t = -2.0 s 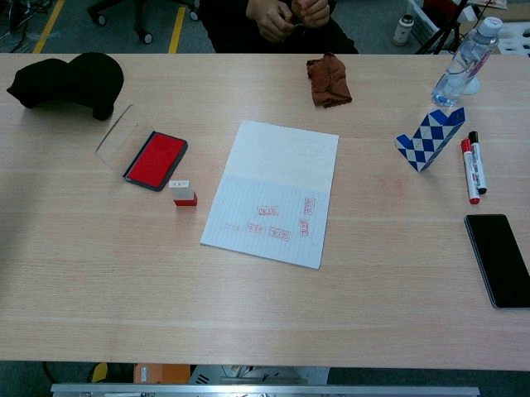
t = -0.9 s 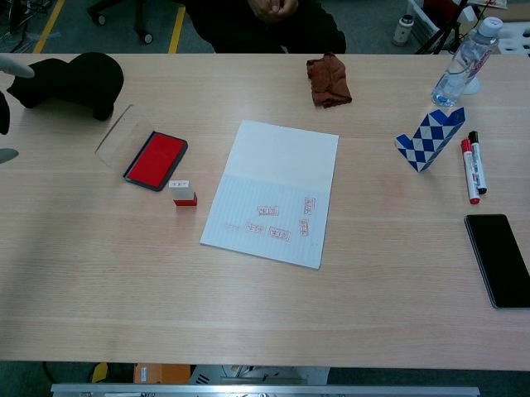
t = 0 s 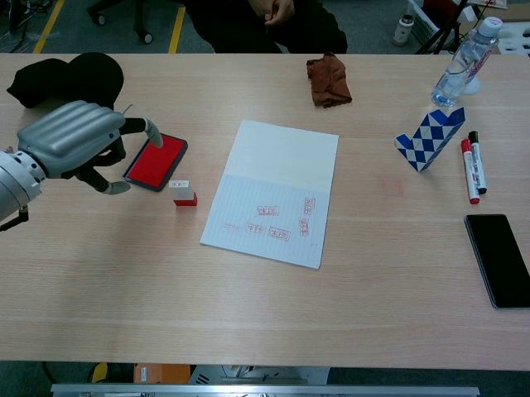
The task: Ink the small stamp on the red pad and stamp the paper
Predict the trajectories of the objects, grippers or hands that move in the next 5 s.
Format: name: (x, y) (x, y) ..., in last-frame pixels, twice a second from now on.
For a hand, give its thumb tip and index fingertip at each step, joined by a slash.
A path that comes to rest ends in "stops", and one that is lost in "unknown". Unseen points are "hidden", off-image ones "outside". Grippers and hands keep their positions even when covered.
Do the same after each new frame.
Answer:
small white and red stamp: (183, 194) (183, 194) (183, 194) (184, 198) (180, 203) stops
silver five-fingered robot hand: (128, 186)/(160, 146) (152, 192)/(177, 161) (159, 204)/(185, 178) (164, 218)/(191, 193) (165, 213)/(185, 194) (169, 215)/(187, 198) (167, 213)/(183, 199) (169, 211)/(181, 201) (165, 206)/(178, 198) (168, 206)/(181, 198) (170, 205)/(183, 198)
human hand on the left: (274, 8)/(269, 19) (277, 4)/(275, 13) stops
human hand on the right: (275, 10)/(267, 23) (279, 6)/(272, 17) (276, 5)/(268, 12) (275, 6)/(267, 15) stops

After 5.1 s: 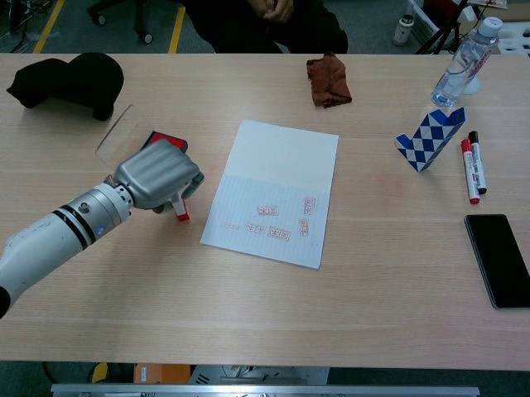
small white and red stamp: (179, 204) (181, 204) (185, 202) (185, 198) (167, 171) (152, 157) (151, 154) stops
silver five-fingered robot hand: (171, 205)/(183, 198) (173, 205)/(185, 198) (176, 203)/(187, 198) (175, 198)/(185, 193) (157, 171)/(170, 165) (143, 157)/(156, 152) (142, 154)/(155, 150) (145, 153)/(158, 149) stops
human hand on the left: (275, 3)/(272, 11) (275, 3)/(272, 11) (275, 3)/(272, 10) outside outside outside outside outside (298, 20)/(301, 27) (291, 22)/(296, 30) (307, 10)/(311, 30)
human hand on the right: (274, 7)/(264, 17) (274, 7)/(264, 17) (274, 7)/(264, 16) (274, 3)/(267, 11) (272, 3)/(264, 12) (271, 3)/(263, 11) (268, 4)/(262, 13) (259, 16)/(260, 26) (256, 33)/(265, 42) (258, 34)/(268, 43) (276, 31)/(276, 41)

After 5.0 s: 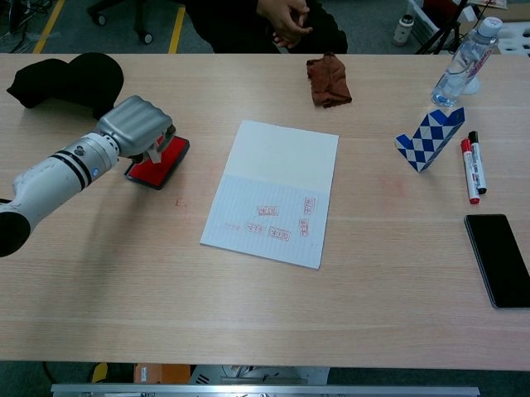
small white and red stamp: (154, 152) (158, 152) (181, 161) (219, 187) (226, 201) (227, 206) (228, 207) (228, 208) (226, 202) (227, 182) (228, 185)
silver five-fingered robot hand: (146, 155)/(159, 151) (148, 152)/(162, 147) (168, 158)/(182, 153) (208, 184)/(221, 180) (217, 197)/(230, 193) (219, 204)/(231, 200) (219, 206)/(233, 202) (219, 206)/(233, 202) (218, 200)/(231, 196) (217, 179)/(230, 174) (218, 182)/(230, 178)

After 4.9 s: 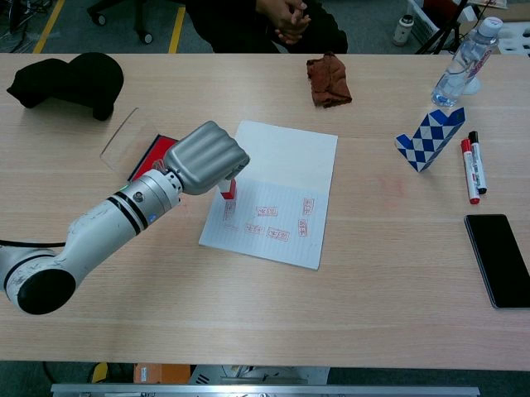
small white and red stamp: (226, 184) (232, 188) (234, 187) (234, 188) (235, 187) (239, 184) (246, 180) (243, 184) (236, 187) (238, 189) (238, 191)
silver five-fingered robot hand: (216, 181)/(229, 177) (223, 185)/(236, 181) (225, 186)/(237, 181) (225, 187)/(238, 183) (225, 186)/(239, 182) (229, 181)/(242, 177) (236, 177)/(249, 173) (234, 182)/(247, 178) (227, 185)/(240, 181) (229, 188)/(242, 184) (229, 189)/(242, 185)

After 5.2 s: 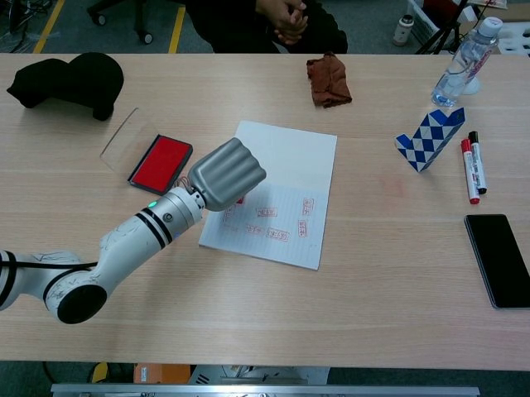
small white and red stamp: (238, 191) (238, 192) (231, 179) (206, 162) (176, 176) (166, 198) (166, 206) (163, 205) (162, 201) stops
silver five-fingered robot hand: (229, 189)/(243, 185) (230, 191)/(243, 187) (222, 177)/(235, 173) (196, 159)/(210, 154) (166, 175)/(179, 170) (155, 197)/(168, 192) (156, 205)/(169, 201) (153, 206)/(169, 200) (148, 205)/(171, 194) (138, 195)/(167, 173) (127, 176)/(162, 141)
human hand on the left: (304, 7)/(306, 21) (304, 7)/(306, 21) (304, 7)/(305, 21) (303, 7)/(303, 20) (302, 7)/(302, 20) (302, 7)/(301, 19) (302, 7)/(302, 19) (303, 8)/(302, 22) (303, 11)/(300, 28) (301, 11)/(297, 28) (300, 7)/(296, 24)

